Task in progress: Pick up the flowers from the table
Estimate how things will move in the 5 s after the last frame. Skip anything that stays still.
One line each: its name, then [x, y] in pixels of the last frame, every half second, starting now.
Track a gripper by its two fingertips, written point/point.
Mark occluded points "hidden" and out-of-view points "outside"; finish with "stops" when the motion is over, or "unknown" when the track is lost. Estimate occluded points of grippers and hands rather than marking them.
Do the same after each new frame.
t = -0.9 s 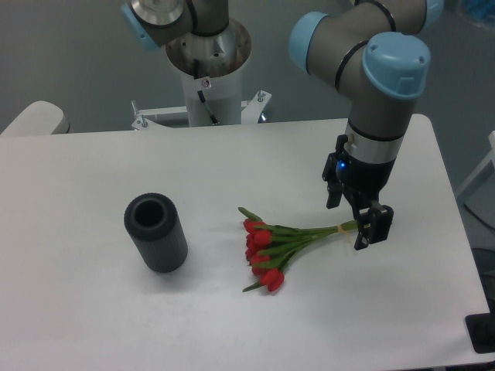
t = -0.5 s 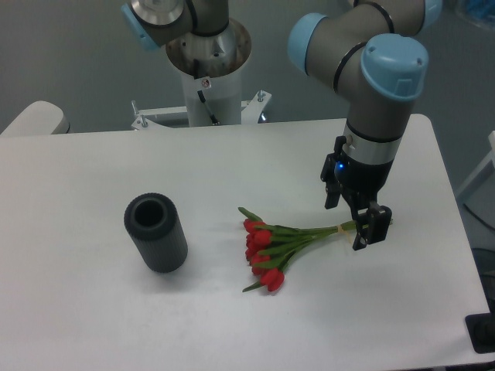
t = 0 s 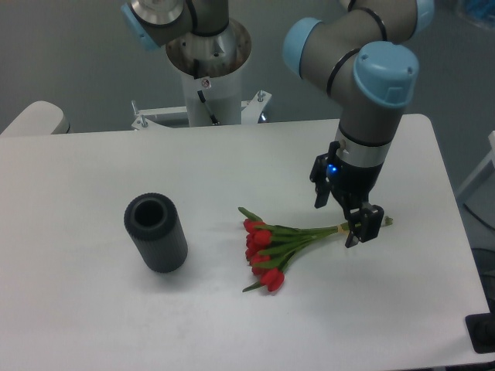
bouquet of red tulips: [292, 244] [292, 244] [292, 244] [292, 244] [292, 244] [292, 244] [296, 248] [294, 254] [272, 253] [250, 252] [237, 252]
gripper: [350, 243]/[321, 207] [337, 239]/[308, 207] [322, 240]/[298, 209] [318, 245]/[294, 214] [307, 252]/[285, 220] [303, 251]/[285, 225] [302, 247]/[298, 242] [311, 253]/[307, 248] [277, 259]/[272, 253] [252, 259]/[246, 254] unknown

